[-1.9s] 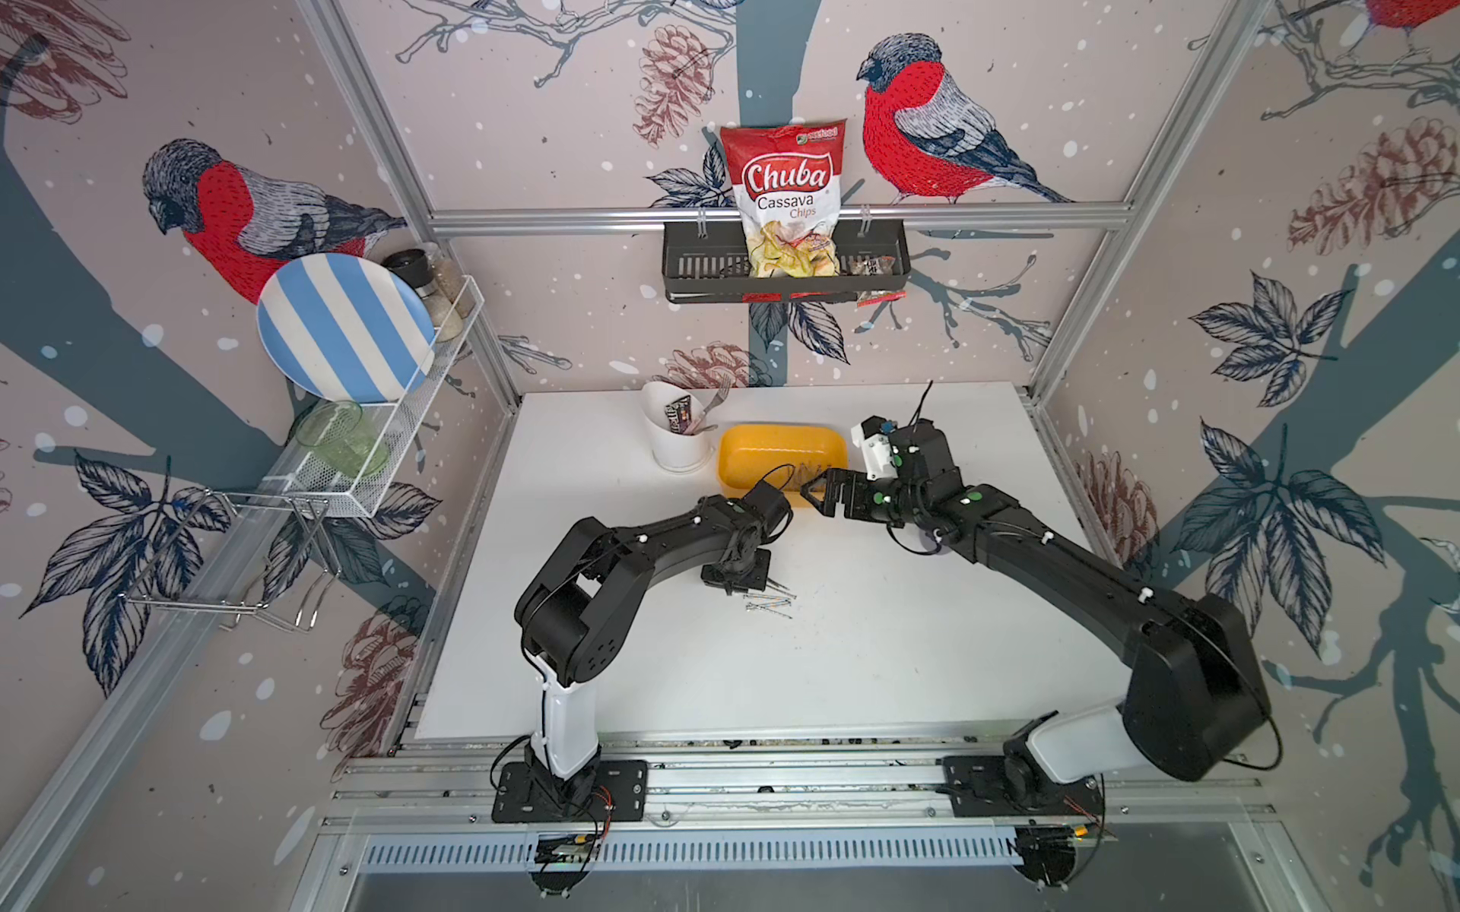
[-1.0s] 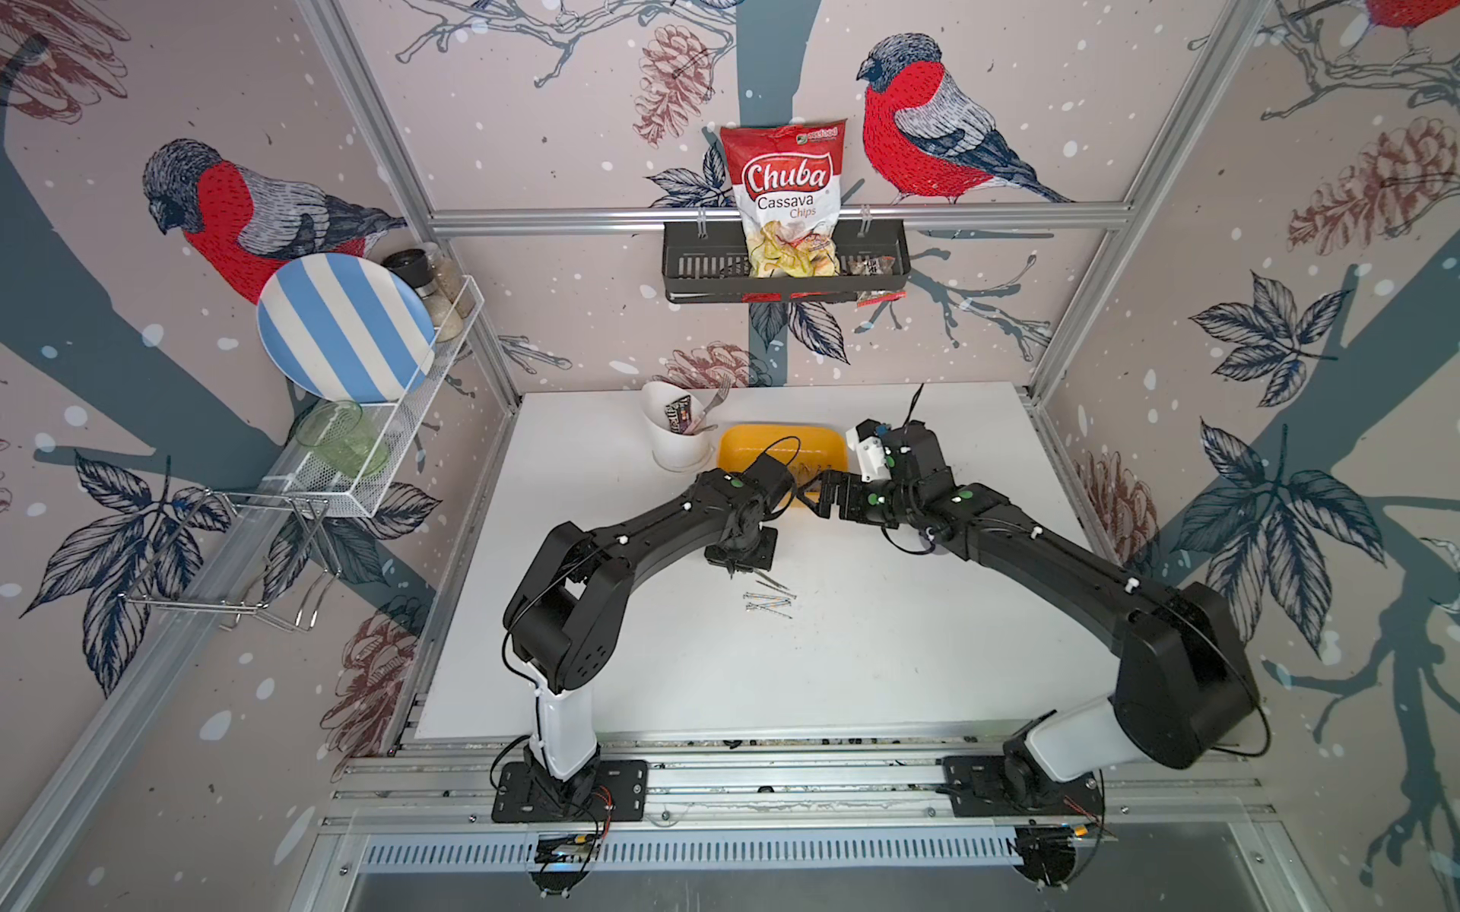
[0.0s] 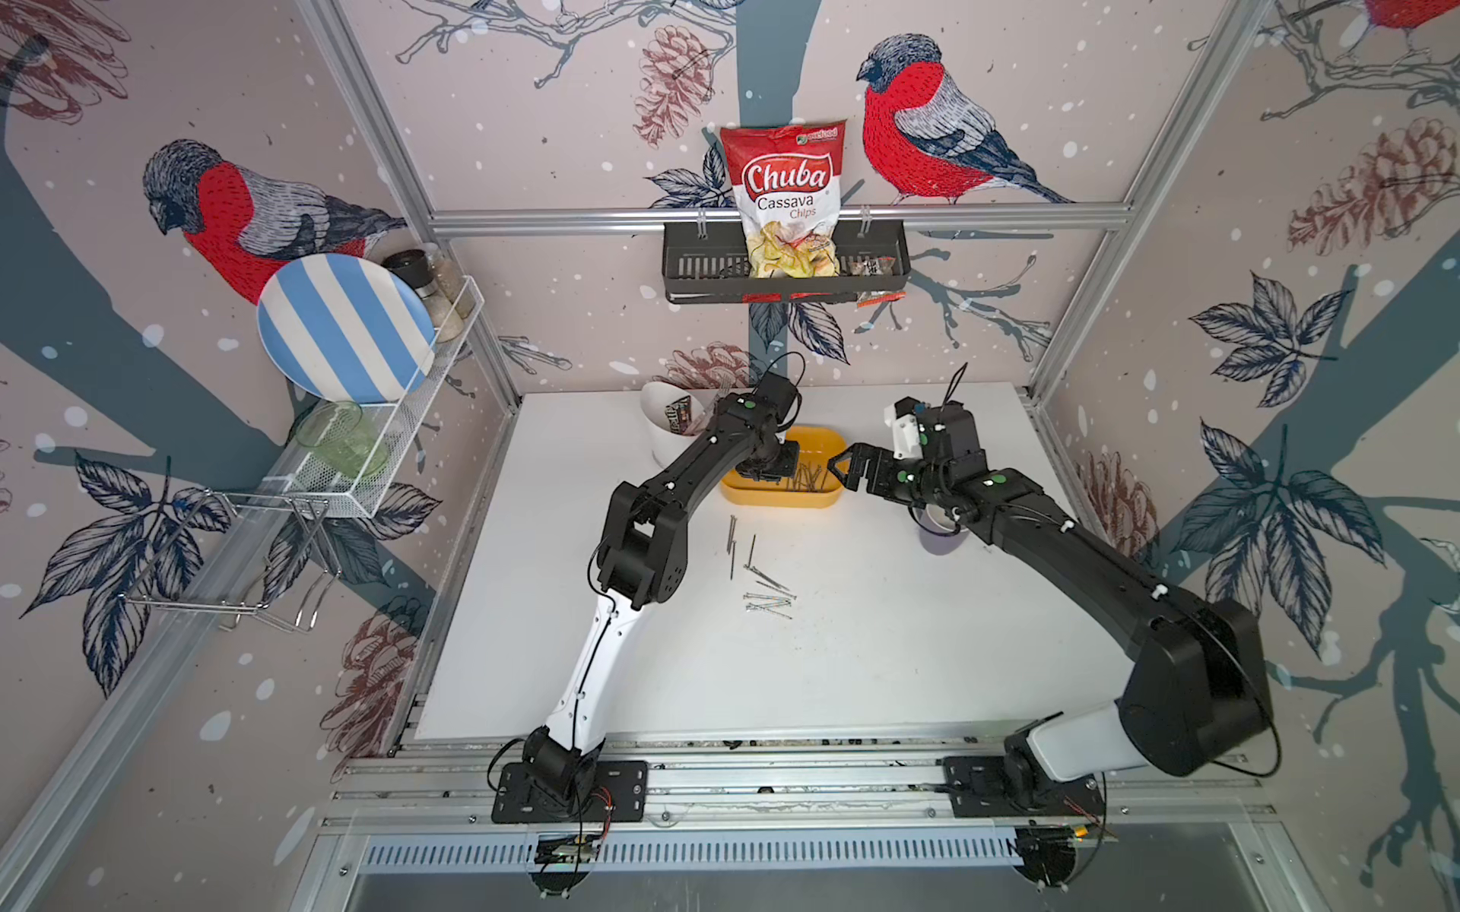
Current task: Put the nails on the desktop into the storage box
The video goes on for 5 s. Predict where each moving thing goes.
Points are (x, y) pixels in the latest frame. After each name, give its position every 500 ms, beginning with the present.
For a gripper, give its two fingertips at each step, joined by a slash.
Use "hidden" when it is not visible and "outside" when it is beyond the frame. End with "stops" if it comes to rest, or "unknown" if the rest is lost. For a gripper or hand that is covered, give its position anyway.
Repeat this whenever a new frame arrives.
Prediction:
steel nail: (751, 549) (751, 549) (751, 549) (751, 549) (751, 549) (751, 549) (751, 549) (751, 549) (754, 545) (763, 507) (775, 470)
robot's left gripper: (780, 475)/(780, 475) (785, 491)/(785, 491) (787, 483)/(795, 483) (756, 498)/(768, 499) (749, 536)/(763, 537) (753, 542)/(767, 544) (746, 553)/(761, 556) (750, 559)/(753, 559) (757, 551)/(757, 551) (765, 520)/(765, 520) (795, 467)/(795, 467)
robot's right gripper: (831, 463)/(873, 476) (831, 463)/(874, 477) (822, 468)/(865, 480) (809, 474)/(852, 483) (808, 492)/(853, 501) (812, 498)/(857, 506) (817, 500)/(861, 507) (816, 500)/(860, 508) (815, 499)/(860, 506) (815, 491)/(858, 499) (836, 476)/(880, 487)

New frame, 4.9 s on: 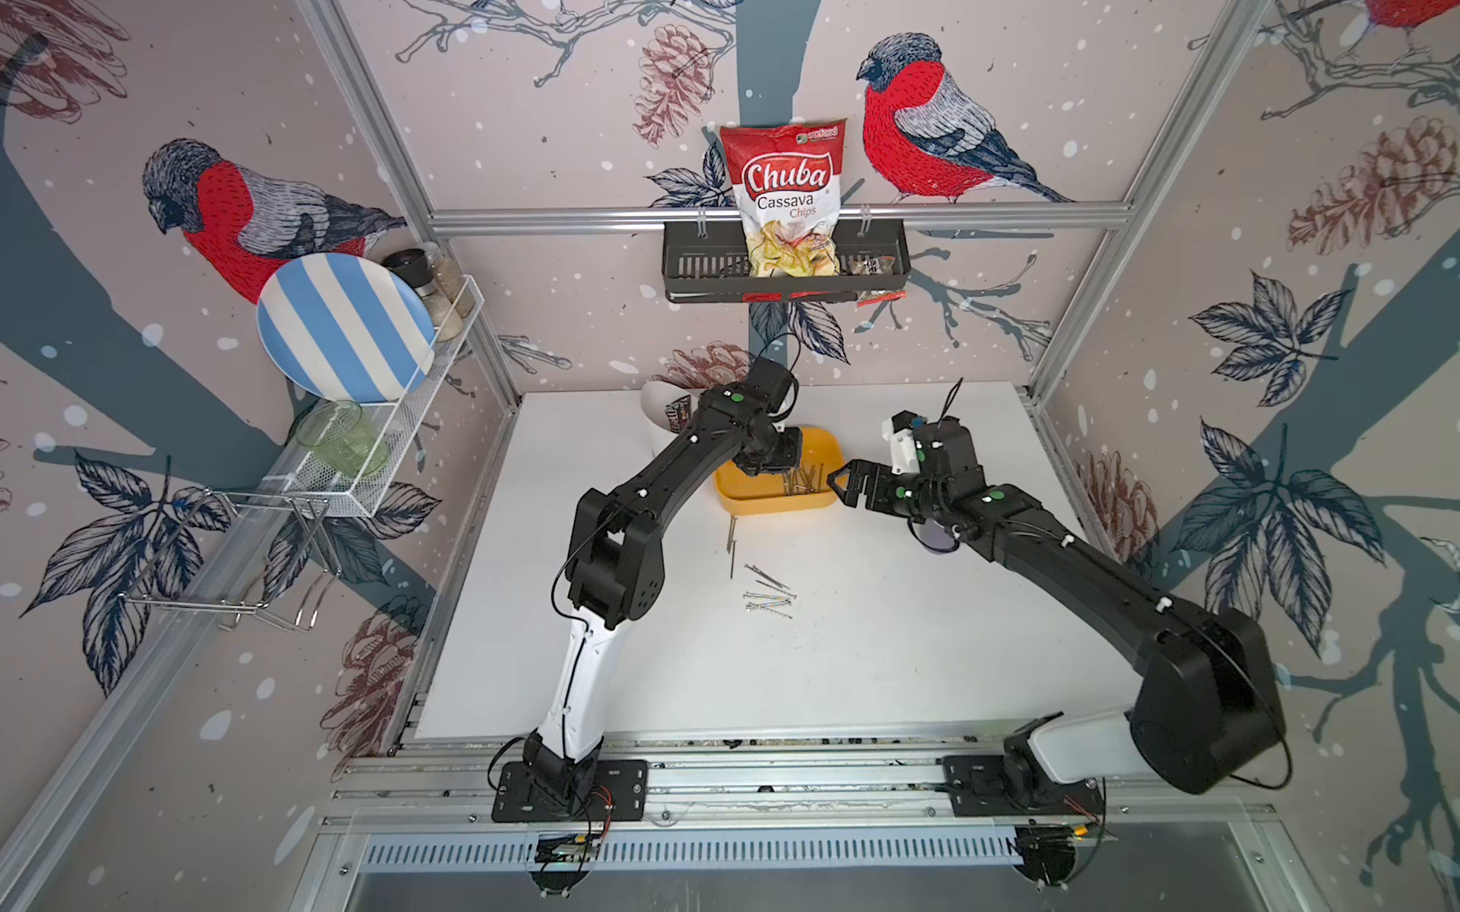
steel nail: (732, 561) (732, 561) (732, 561) (732, 561) (732, 561) (732, 561) (732, 561) (732, 561) (732, 561) (737, 547) (748, 495)
robot's left gripper: (788, 466)/(789, 466) (799, 478)/(799, 478) (796, 493)/(796, 493) (795, 476)/(800, 475) (745, 533)/(753, 533) (735, 565)/(746, 566) (732, 563)/(744, 564) (730, 565)/(741, 567) (733, 565)/(734, 565) (742, 546)/(742, 546) (757, 491)/(757, 491)
robot's right gripper: (830, 479)/(874, 489) (846, 477)/(890, 489) (847, 478)/(890, 490) (839, 482)/(882, 493) (805, 488)/(849, 496) (787, 496)/(831, 501) (795, 497)/(839, 502) (797, 497)/(841, 502) (795, 492)/(838, 498) (787, 492)/(831, 498) (808, 481)/(851, 491)

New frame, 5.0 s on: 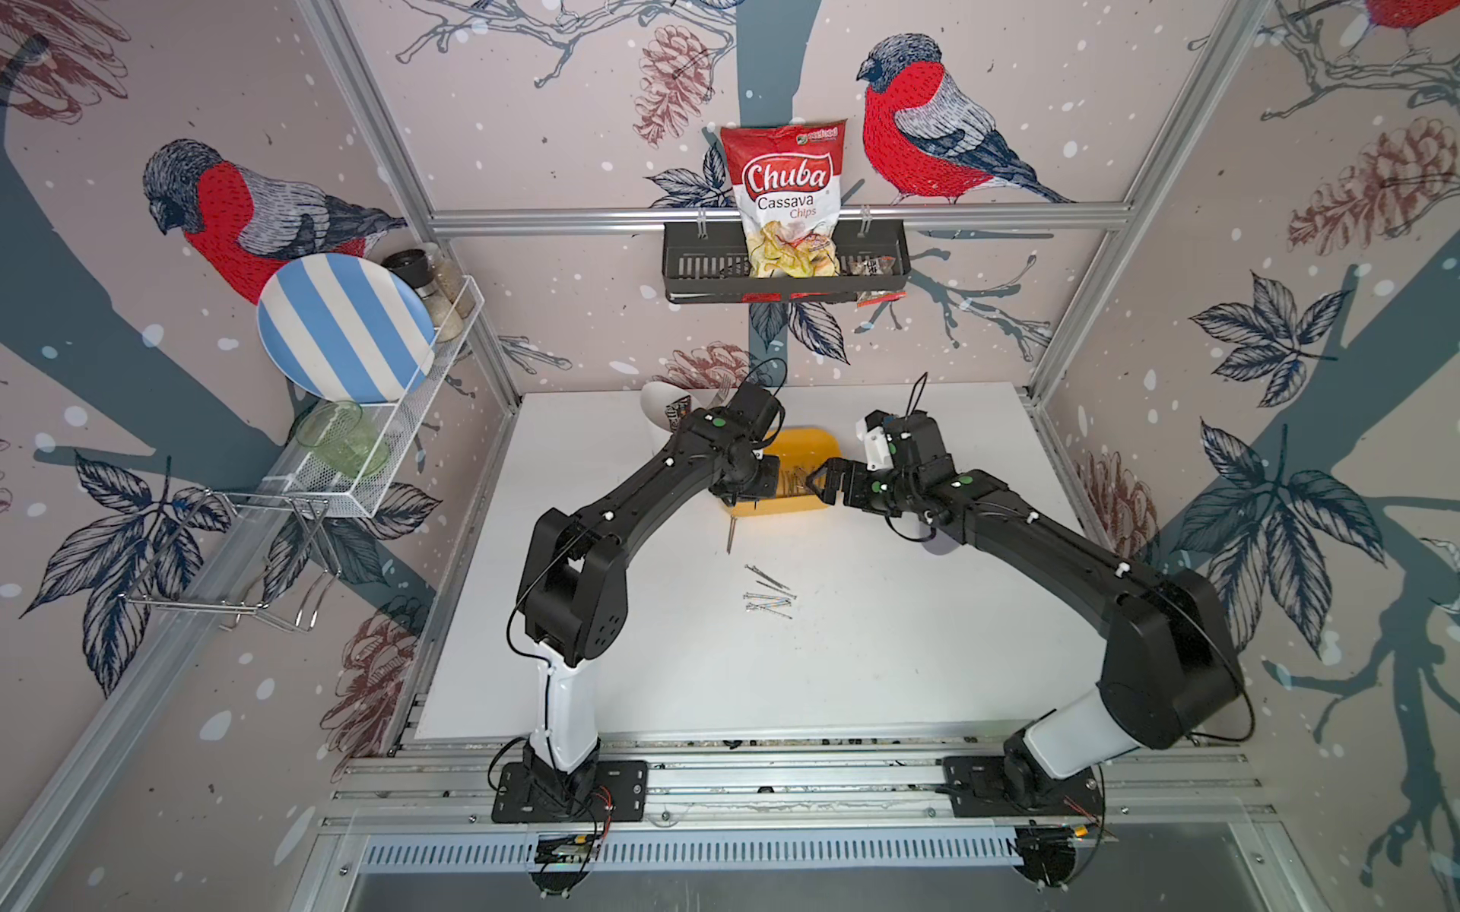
steel nail: (748, 495) (764, 463) hidden hidden (782, 483) (782, 483) (782, 483) (782, 483) (782, 483) hidden hidden
robot's left gripper: (757, 491)/(757, 491) (777, 462)/(777, 462) (779, 482)/(779, 482) (780, 491)/(782, 491) (772, 475)/(785, 473) (706, 514)/(731, 512) (676, 556)/(705, 551) (677, 562)/(706, 557) stops
robot's right gripper: (808, 481)/(851, 491) (840, 466)/(884, 481) (849, 465)/(892, 480) (849, 466)/(892, 480) (824, 473)/(867, 485) (760, 498)/(800, 497) (749, 574)/(776, 557) (760, 572)/(781, 559) (760, 571)/(777, 560) (777, 562)/(791, 554) (783, 567)/(791, 564)

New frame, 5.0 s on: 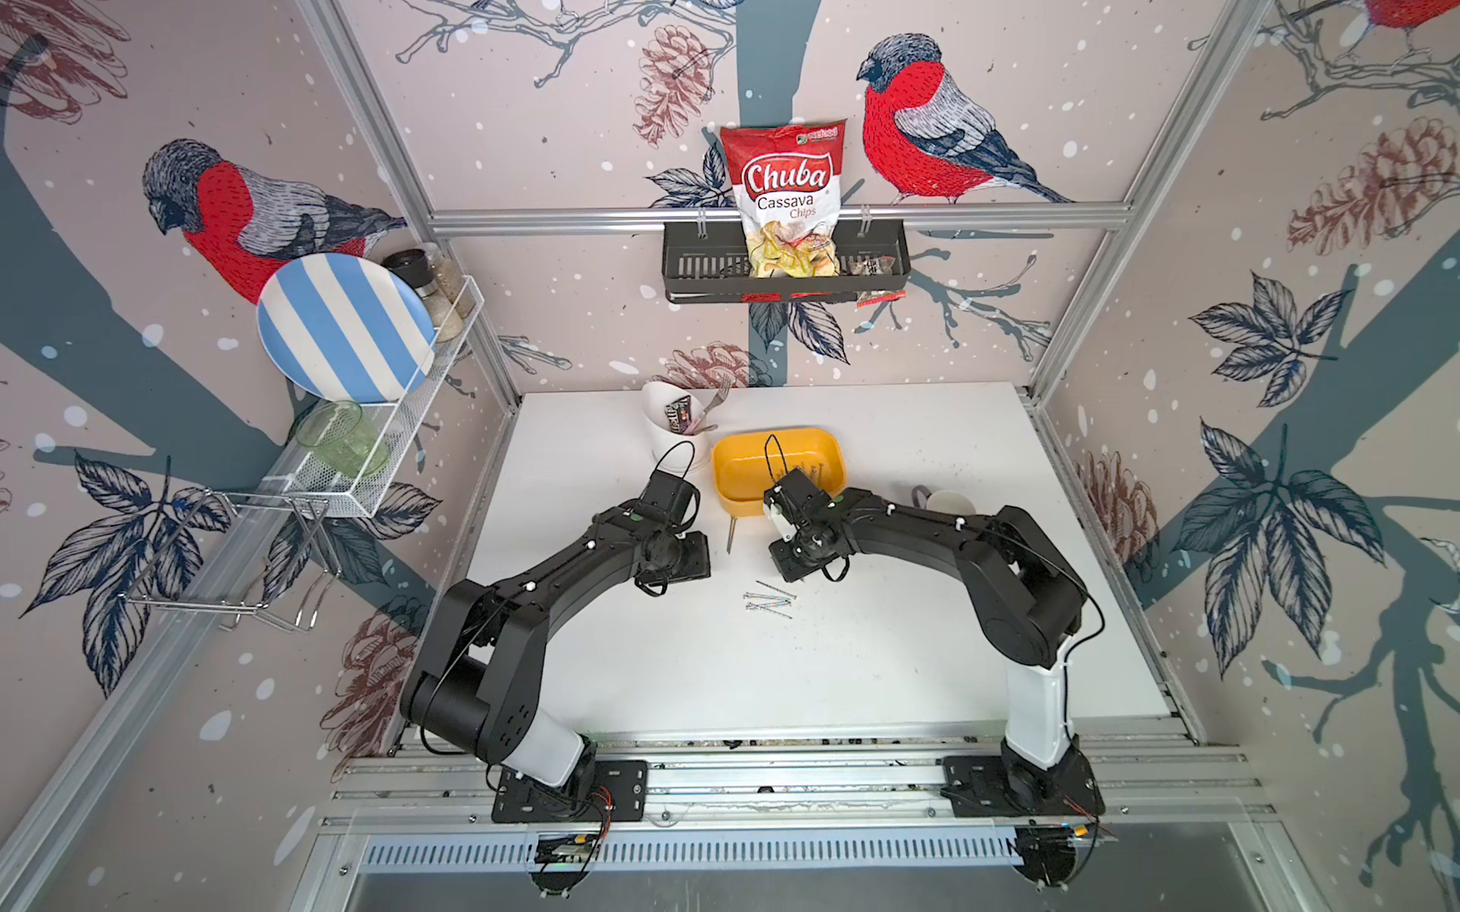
robot's right gripper: (783, 567)/(791, 564) (789, 557)/(800, 553) (779, 554)/(791, 550) (778, 554)/(788, 550) (784, 553)/(788, 551) (782, 519)/(785, 518) (795, 538)/(808, 534) (804, 551)/(820, 545) (799, 552)/(811, 546) (799, 553)/(801, 552) (793, 536)/(794, 535)

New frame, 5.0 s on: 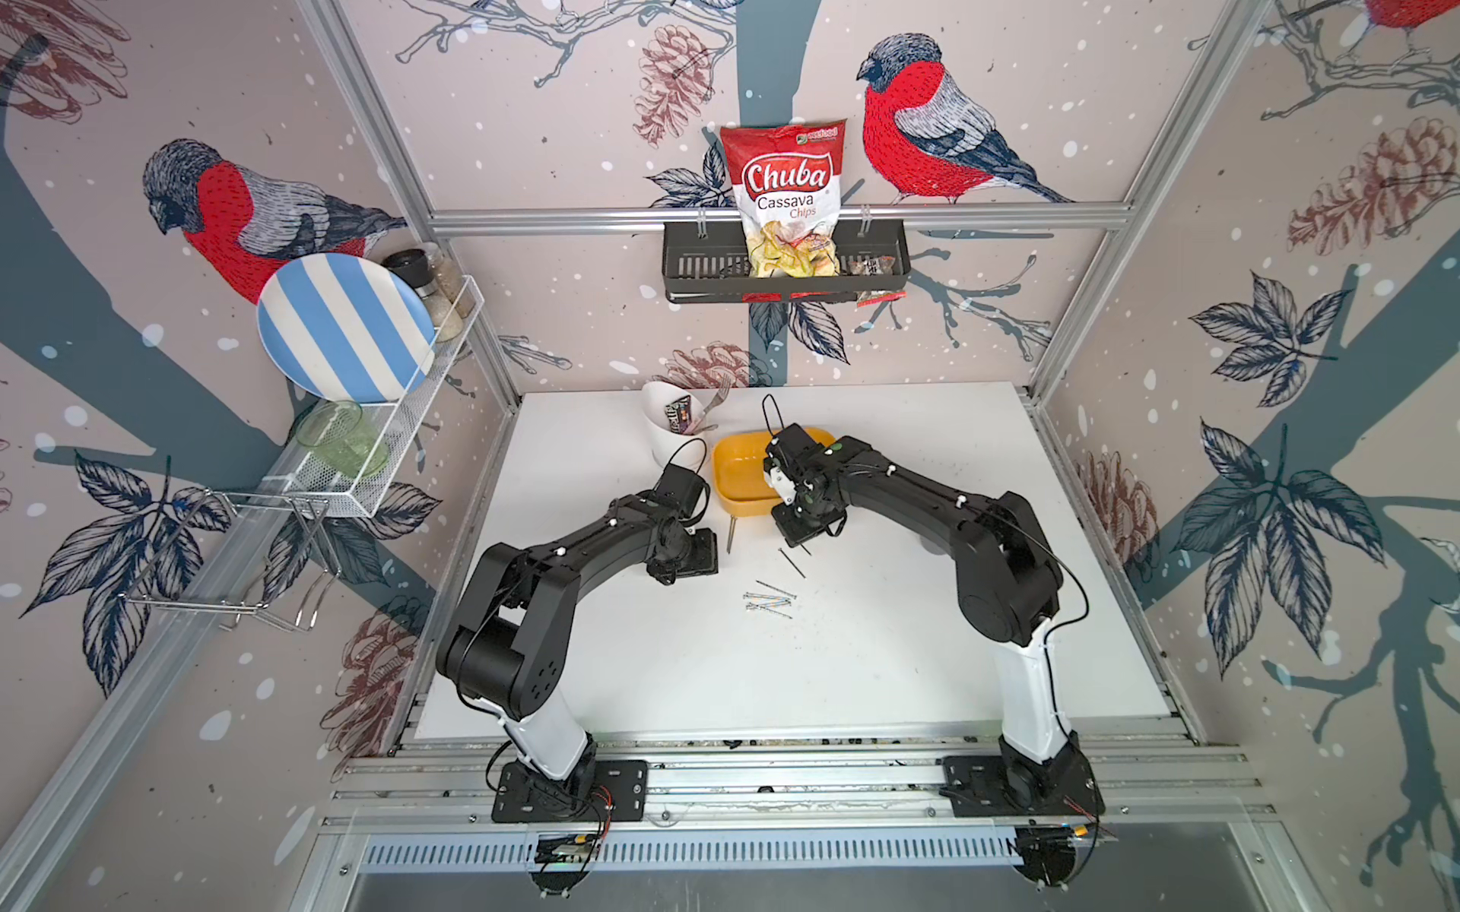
steel nail: (801, 540) (808, 475) (817, 467) (814, 479) hidden hidden (814, 479) (814, 479) (814, 479) hidden (812, 477)
steel nail: (792, 561) (783, 569) (785, 570) (794, 563) (808, 554) (824, 559) (835, 556) (839, 556) (840, 552) (813, 515) (819, 453)
robot's left gripper: (684, 569)/(715, 565) (685, 570)/(716, 566) (684, 562)/(715, 557) (688, 553)/(719, 546) stops
robot's right gripper: (793, 536)/(794, 535) (784, 461)/(785, 461) (814, 459)/(815, 459) (812, 478)/(821, 478) (781, 504)/(803, 499) (804, 566)/(826, 557) (829, 566)/(850, 561) (838, 564)/(847, 562) (836, 556)/(838, 555) (808, 511)/(810, 511) (814, 446)/(816, 446)

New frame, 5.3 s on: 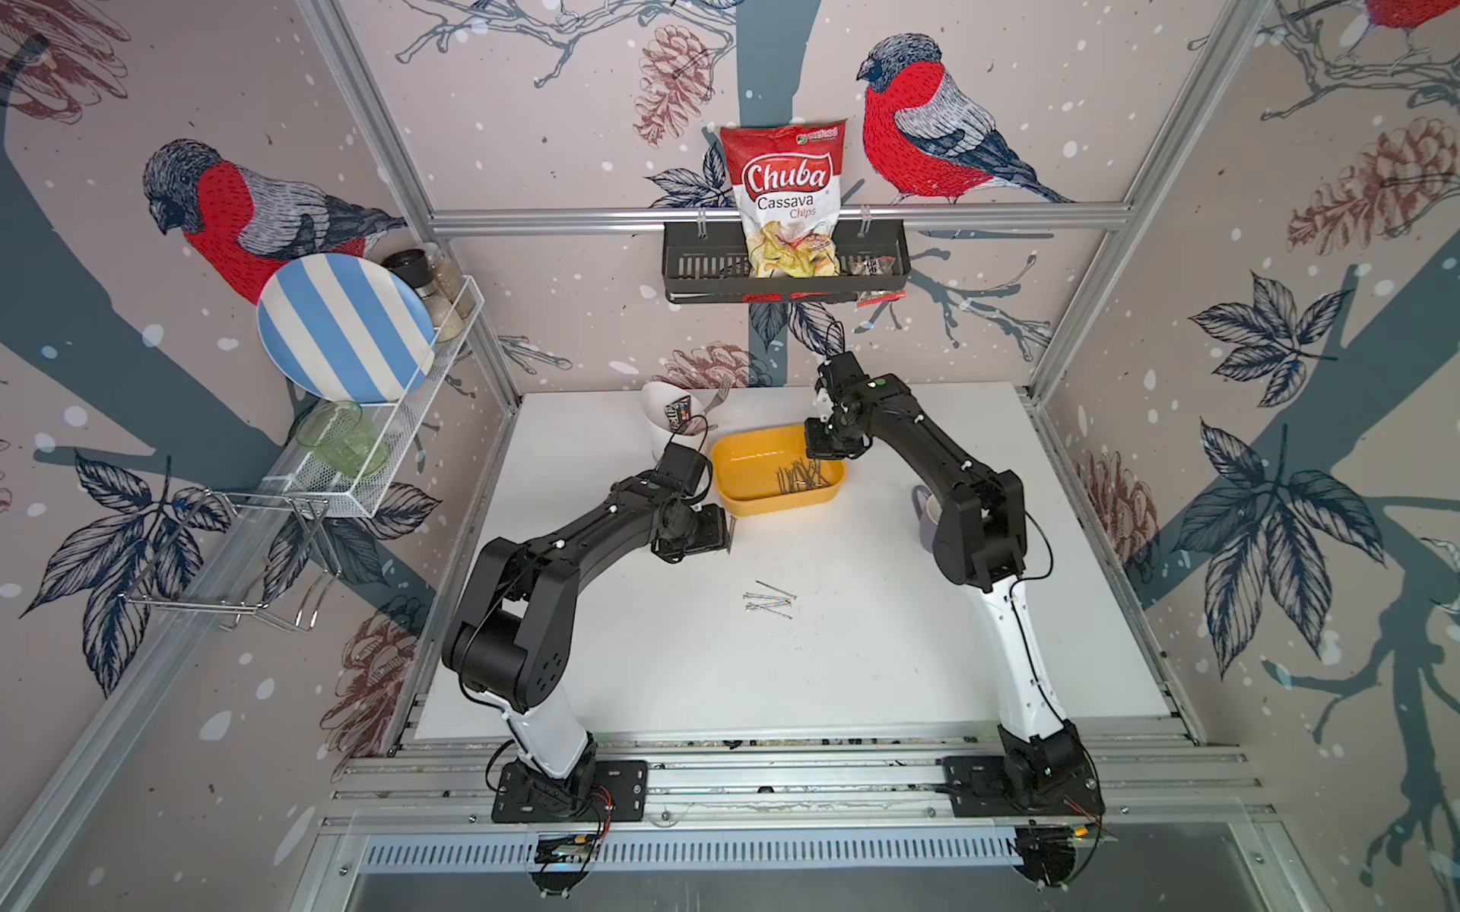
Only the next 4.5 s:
robot's right gripper: (812, 455)/(813, 455) (805, 470)/(815, 470) (789, 462)/(802, 462) (781, 461)/(794, 459) (778, 459)/(792, 457) (780, 462)/(794, 460) (782, 469)/(795, 468) (786, 479)/(799, 477) stops

